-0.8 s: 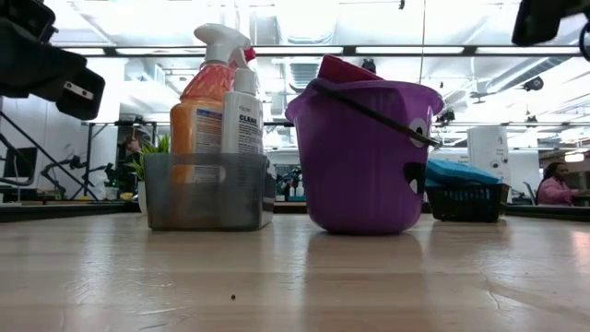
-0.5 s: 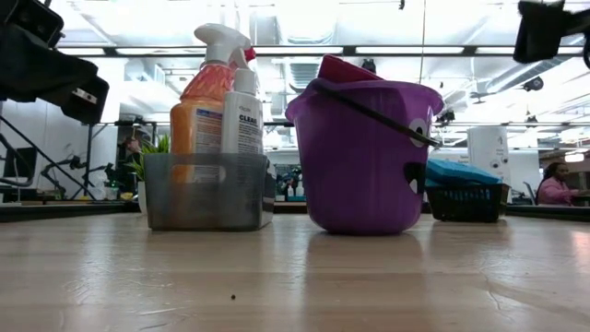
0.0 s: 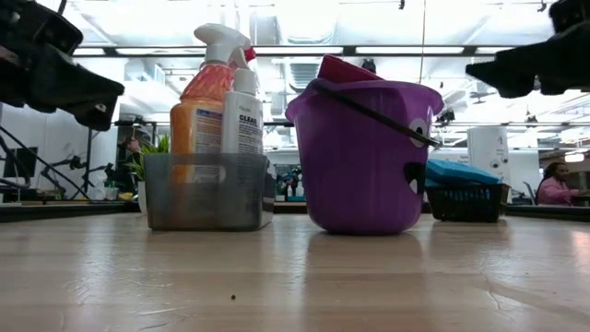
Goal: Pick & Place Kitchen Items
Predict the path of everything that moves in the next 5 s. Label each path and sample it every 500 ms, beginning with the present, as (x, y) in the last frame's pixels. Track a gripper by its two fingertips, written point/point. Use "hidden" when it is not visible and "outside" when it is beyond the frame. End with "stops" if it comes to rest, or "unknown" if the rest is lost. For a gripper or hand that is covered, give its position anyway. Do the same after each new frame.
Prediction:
robot's left gripper: (119, 92)/(119, 92) (142, 100)/(142, 100) (130, 69)/(130, 69) stops
robot's right gripper: (495, 61)/(467, 72) (472, 76)/(456, 85) (473, 73)/(456, 84) (471, 79)/(455, 89) (469, 82)/(453, 92) stops

